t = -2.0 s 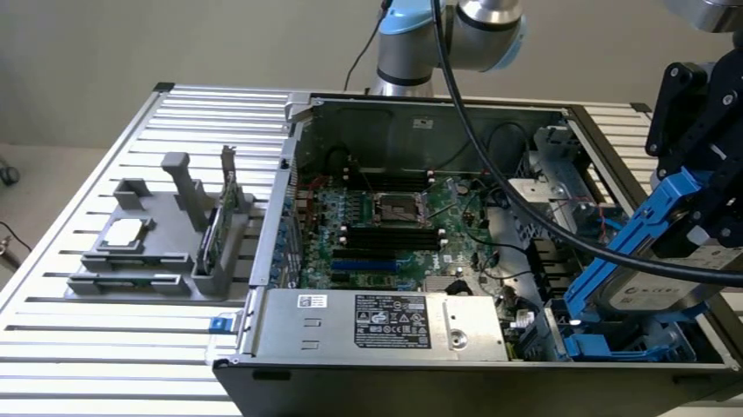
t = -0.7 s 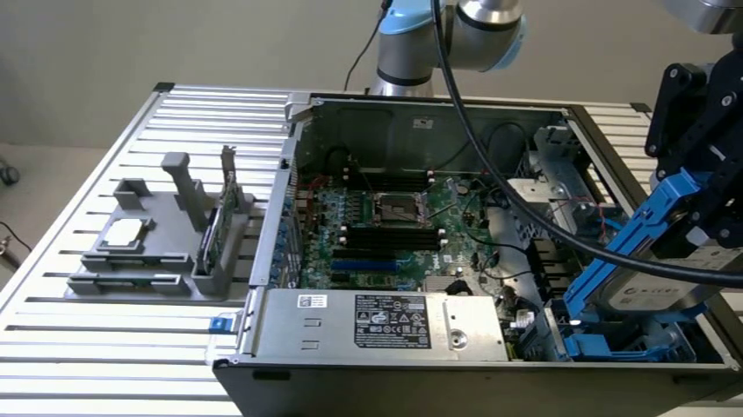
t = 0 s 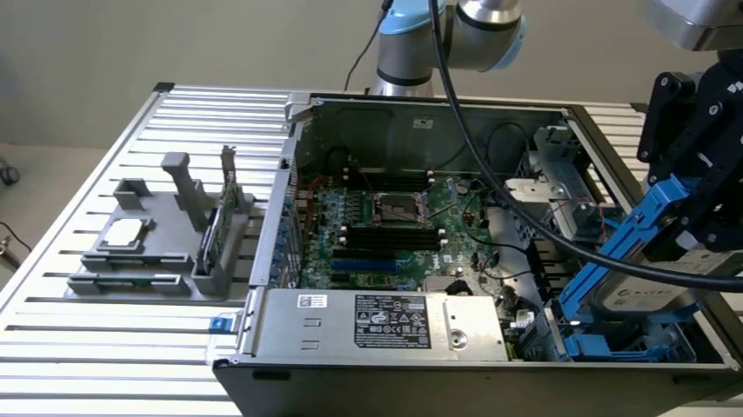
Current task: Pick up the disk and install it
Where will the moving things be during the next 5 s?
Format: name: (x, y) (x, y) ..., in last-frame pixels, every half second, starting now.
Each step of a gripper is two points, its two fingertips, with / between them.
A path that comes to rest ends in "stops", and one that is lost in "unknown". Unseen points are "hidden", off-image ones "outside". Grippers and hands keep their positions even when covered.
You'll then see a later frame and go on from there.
hard disk in blue caddy: (666, 258) (664, 260) (662, 261) (661, 262) (659, 264) (657, 265) (655, 267) (652, 269) (650, 271) (647, 273) (645, 276)
gripper: (638, 235)/(654, 260) (635, 236)/(650, 262) (634, 238)/(650, 263) (633, 240)/(648, 265) (633, 242)/(647, 267) (631, 244)/(645, 269) (629, 245)/(643, 270) (628, 246)/(641, 271) (625, 248)/(638, 273) (623, 250)/(636, 274) (620, 252)/(632, 277)

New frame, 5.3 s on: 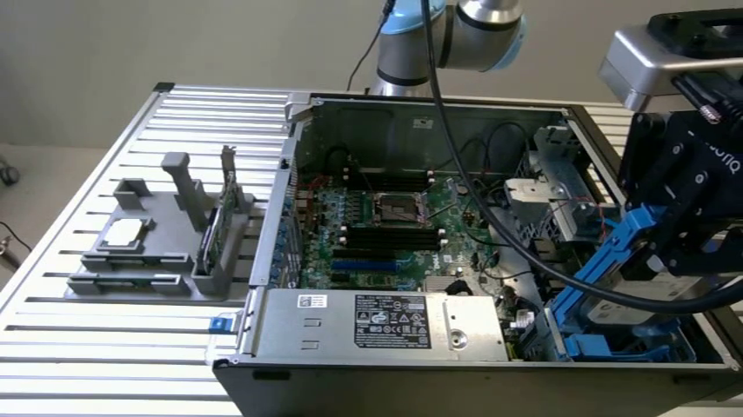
hard disk in blue caddy: (643, 277) (631, 291) (618, 305) (606, 319) (593, 333) stops
gripper: (618, 254)/(630, 278) (614, 256)/(627, 280) (611, 257)/(623, 281) (608, 258)/(620, 282) (605, 257)/(618, 284) (602, 255)/(617, 286) (605, 254)/(621, 285) (617, 254)/(633, 285) (626, 260)/(637, 281) (637, 261)/(649, 282) (641, 262)/(652, 281)

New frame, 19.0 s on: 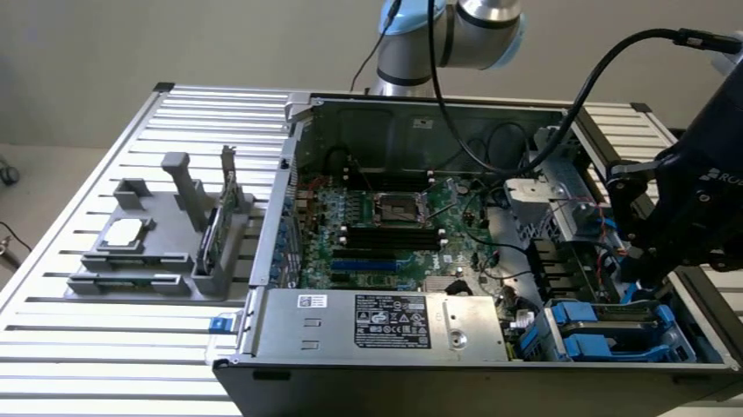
gripper: (638, 282)/(622, 276) (637, 282)/(622, 276) (644, 275)/(629, 269) (650, 273)/(634, 266) (649, 273)/(633, 266) (645, 274)/(630, 267) (643, 275)/(628, 267) (641, 275)/(627, 266) (640, 276)/(625, 266) (638, 274)/(624, 264) (636, 270)/(623, 260)

